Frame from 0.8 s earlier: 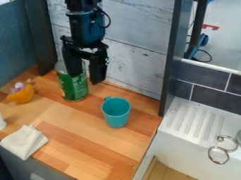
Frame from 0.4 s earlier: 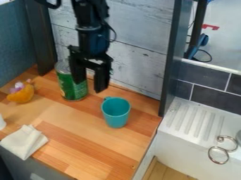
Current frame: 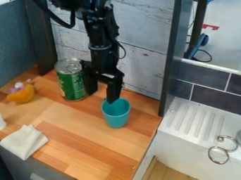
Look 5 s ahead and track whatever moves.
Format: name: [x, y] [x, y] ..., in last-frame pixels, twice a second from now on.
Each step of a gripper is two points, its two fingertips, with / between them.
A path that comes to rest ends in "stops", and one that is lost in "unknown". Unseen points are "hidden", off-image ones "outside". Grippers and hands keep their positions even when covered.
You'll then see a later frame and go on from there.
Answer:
teal plastic cup: [116, 112] [116, 112] [115, 113] [112, 114] [113, 101] [112, 115] [100, 140] [88, 158] [83, 158] [79, 160] [77, 160]
black robot gripper: [92, 94]/[112, 103] [87, 104]/[108, 110] [91, 111]/[109, 114] [95, 116]/[105, 115] [97, 104]/[105, 102] [95, 117]/[103, 114] [83, 140]/[92, 139] [72, 156]/[79, 158] [69, 153]/[78, 158] [67, 149]/[79, 156] [66, 146]/[79, 154]

